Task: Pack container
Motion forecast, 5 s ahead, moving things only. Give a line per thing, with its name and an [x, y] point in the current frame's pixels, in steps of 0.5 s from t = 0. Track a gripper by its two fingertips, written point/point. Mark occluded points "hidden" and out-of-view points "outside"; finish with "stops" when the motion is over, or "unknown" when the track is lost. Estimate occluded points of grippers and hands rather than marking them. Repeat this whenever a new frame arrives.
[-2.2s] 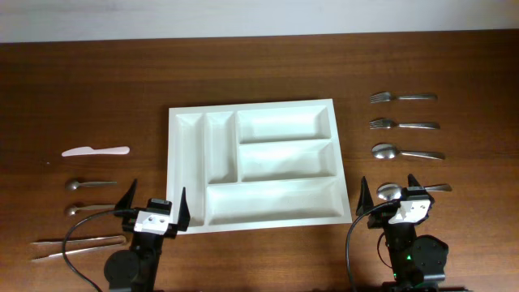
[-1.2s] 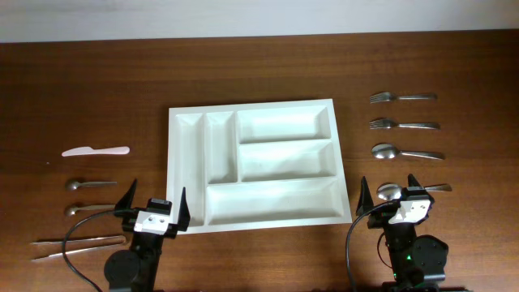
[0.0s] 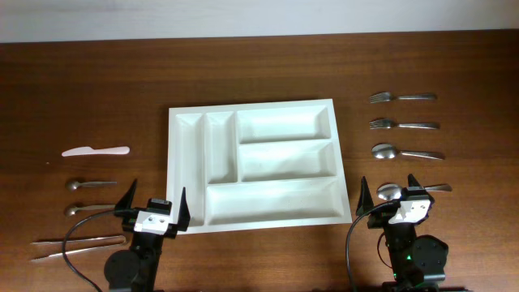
robot's right gripper: [364, 178]/[407, 176] [365, 178]/[408, 176] [378, 180]/[421, 185] [401, 158]/[450, 169] [449, 174]/[474, 219] [469, 178]/[474, 222] [432, 177]/[446, 213] [424, 180]/[437, 215] [421, 181]/[434, 216] [420, 179]/[432, 214] [417, 180]/[430, 214]

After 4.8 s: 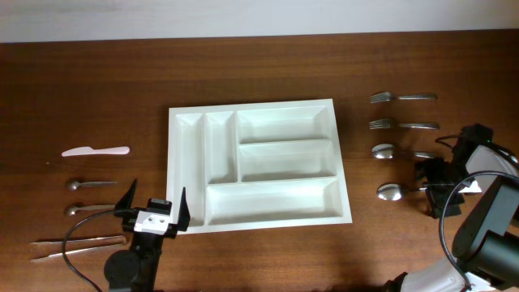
large metal spoon: [412, 191] [412, 191] [412, 191] [408, 190] [374, 121] [298, 114] [308, 135] [305, 131] stops
robot's right gripper: [418, 181]/[430, 215] [420, 186]/[425, 202] [420, 192]/[421, 196] [415, 191]/[415, 191] [379, 112]/[379, 112] [305, 108]/[306, 110] [294, 121]/[295, 127] [330, 107]/[338, 125] [361, 114]/[361, 114] [360, 118]/[360, 118] [352, 126]/[352, 126]

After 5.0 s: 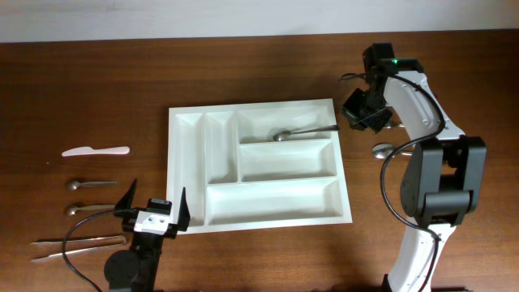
robot's right gripper: [352, 126]/[352, 126] [346, 126]/[346, 126] [344, 130]/[344, 130] [343, 130]/[343, 130] [341, 130]/[341, 130] [341, 130]/[341, 130] [342, 118]/[342, 118] [349, 122]/[349, 122] stops

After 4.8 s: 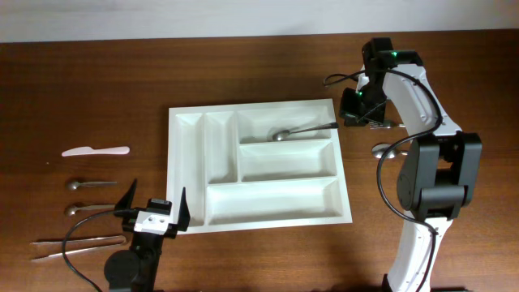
robot's right gripper: [346, 123]/[346, 123] [345, 125]/[345, 125] [343, 127]/[343, 127] [340, 127]/[340, 127] [336, 127]/[336, 127] [340, 126]/[340, 126] [389, 136]/[398, 143] [401, 139]/[417, 159] [398, 139]/[412, 161] [399, 141]/[407, 158] [409, 146]/[413, 158]

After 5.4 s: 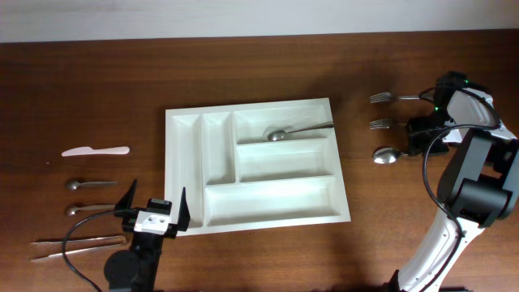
large metal spoon: [407, 152] [391, 140] [332, 108] [286, 114] [281, 127] stops
robot's right gripper: [412, 154]/[412, 154] [412, 134]/[412, 134] [331, 106]/[331, 106] [291, 107]/[293, 112] [317, 88]/[334, 115] [408, 95]/[424, 125] [396, 105]/[412, 132] [408, 110]/[421, 137] [414, 115]/[428, 141] [410, 120]/[423, 145] [409, 125]/[421, 149]

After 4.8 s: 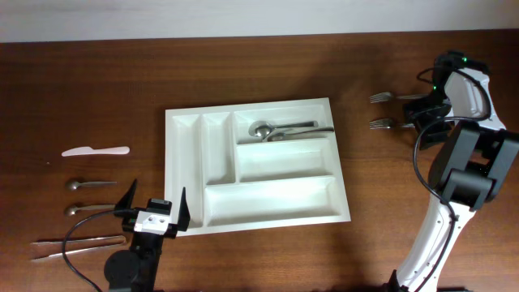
metal fork: [404, 125] [404, 126] [405, 131] [405, 131] [405, 132] [405, 131] [359, 131] [314, 131] [292, 152] [279, 167] [279, 167]
robot's right gripper: [409, 124]/[422, 149] [408, 124]/[421, 148] [410, 131]/[418, 146] [402, 124]/[404, 133] [401, 131]/[402, 134] [405, 133]/[405, 133] [380, 98]/[380, 98] [299, 116]/[299, 116] [288, 147]/[289, 150] [298, 134]/[311, 152] [396, 77]/[420, 105]

